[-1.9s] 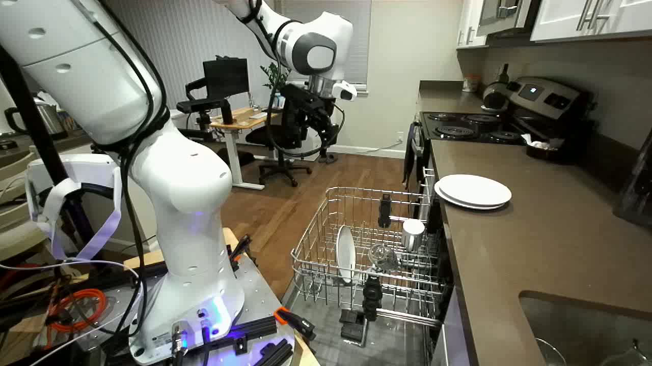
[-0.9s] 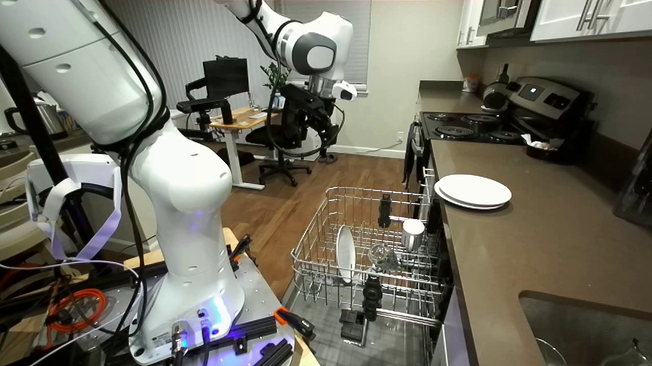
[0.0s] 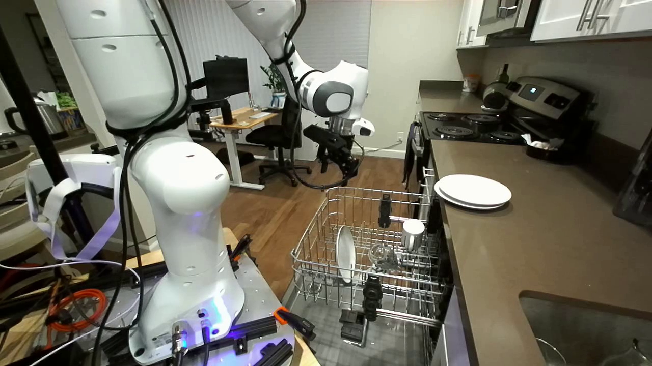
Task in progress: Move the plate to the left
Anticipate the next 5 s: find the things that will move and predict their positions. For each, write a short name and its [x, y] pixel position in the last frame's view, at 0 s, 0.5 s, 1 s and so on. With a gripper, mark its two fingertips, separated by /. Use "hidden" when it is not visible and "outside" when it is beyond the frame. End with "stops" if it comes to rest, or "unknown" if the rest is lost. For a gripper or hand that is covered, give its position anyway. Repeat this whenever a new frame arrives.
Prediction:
gripper: [343, 186]/[324, 174] [344, 188]/[326, 176] [348, 192]/[329, 180] [360, 212]/[339, 202] [372, 228]/[350, 221] [367, 241]/[345, 232] [369, 236]/[347, 227] [363, 229]/[342, 219] [350, 229]/[329, 218] [346, 231]/[324, 222] [339, 239]/[327, 234]

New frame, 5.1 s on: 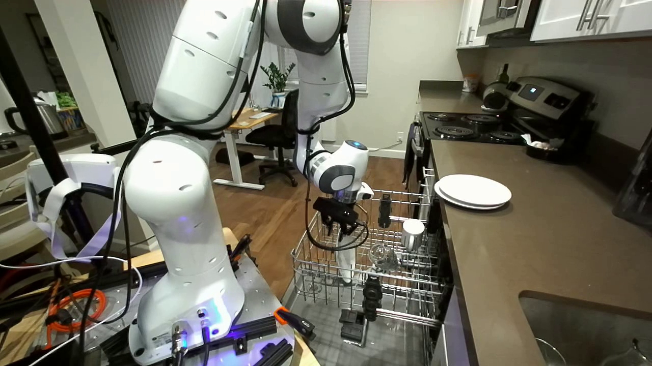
small white plate: [345, 254] [346, 253] [346, 243] [346, 231] [346, 220] [343, 207] [340, 201] [336, 203] [333, 204] [334, 208] [335, 219]
gripper: [340, 240]/[329, 235] [342, 239]/[339, 237] [347, 232]/[345, 231] [345, 221]/[344, 220] [344, 204]/[342, 204] [340, 192]/[338, 191] [337, 186]/[335, 186] [332, 190]/[330, 189] [332, 191]/[331, 190] [334, 194]/[332, 194] [334, 207]/[333, 206]

